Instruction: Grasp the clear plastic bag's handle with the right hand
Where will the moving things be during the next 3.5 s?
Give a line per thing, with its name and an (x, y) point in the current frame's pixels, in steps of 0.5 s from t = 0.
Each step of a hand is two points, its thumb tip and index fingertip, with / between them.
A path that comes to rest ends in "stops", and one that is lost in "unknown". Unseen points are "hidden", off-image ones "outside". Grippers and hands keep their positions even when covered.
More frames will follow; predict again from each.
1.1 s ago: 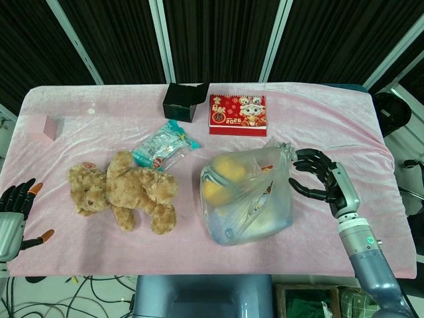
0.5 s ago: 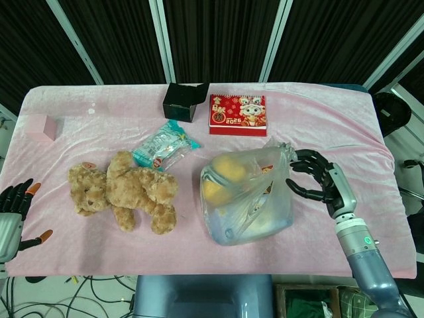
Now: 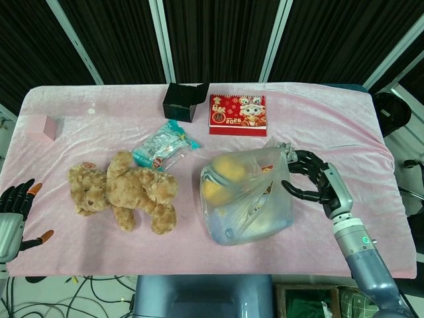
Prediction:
clear plastic bag with groceries: (247, 195) (247, 195) (247, 195) (247, 195) (246, 195) (246, 194) (249, 181) (254, 162)
right robot hand: (282, 182)/(287, 154) (272, 183)/(276, 154) (258, 182)/(260, 154) (249, 174)/(250, 152) (251, 162)/(251, 152) (256, 151)/(258, 149) (247, 136)/(250, 134) (241, 114)/(244, 111)

